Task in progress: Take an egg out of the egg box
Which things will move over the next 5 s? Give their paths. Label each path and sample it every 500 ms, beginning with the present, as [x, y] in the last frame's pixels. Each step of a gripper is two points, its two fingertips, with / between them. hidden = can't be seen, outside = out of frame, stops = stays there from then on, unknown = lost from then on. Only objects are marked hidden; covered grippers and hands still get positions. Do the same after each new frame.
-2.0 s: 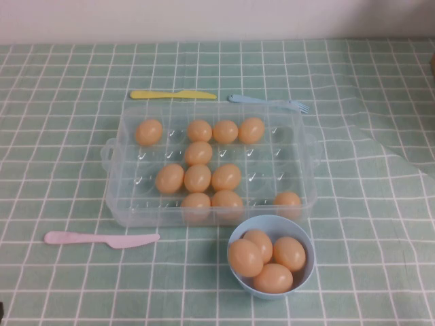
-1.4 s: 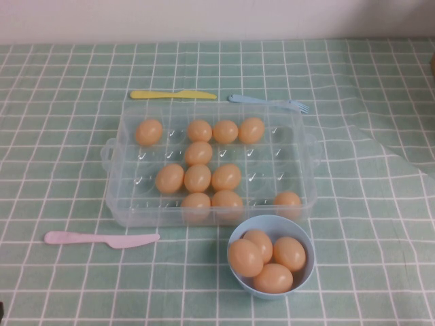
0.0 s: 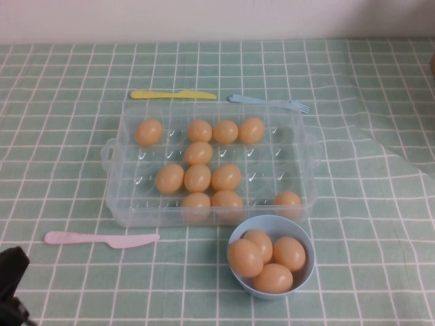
brown egg: [149, 132] [149, 132] [149, 132] [149, 132] [149, 132] [149, 132] [149, 132] [149, 132] [149, 132] hidden [168, 142]
robot's left gripper: [11, 261]/[11, 261] [53, 197]/[53, 197] [129, 135]/[129, 135] [149, 122]/[149, 122] [143, 119]/[160, 135] [143, 118]/[160, 136] [144, 118]/[161, 136] [141, 120]/[157, 138] [143, 122]/[156, 137] [143, 114]/[156, 128] [148, 123]/[166, 136]

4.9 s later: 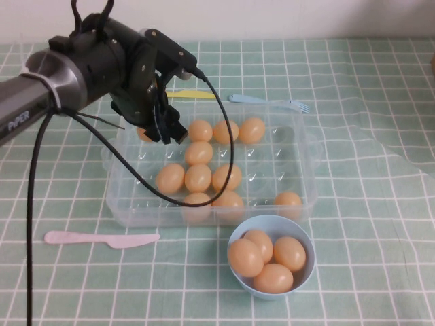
brown egg: [150, 128] [238, 199] [276, 226] stops
robot's left gripper: [144, 116]/[161, 129] [221, 169]/[238, 186] [281, 239]/[283, 264] [279, 215]/[278, 239] [282, 213]/[281, 240] [289, 172]/[289, 208] [225, 140]/[225, 140] [138, 194]/[138, 195] [127, 194]/[127, 194] [3, 220]/[3, 220] outside

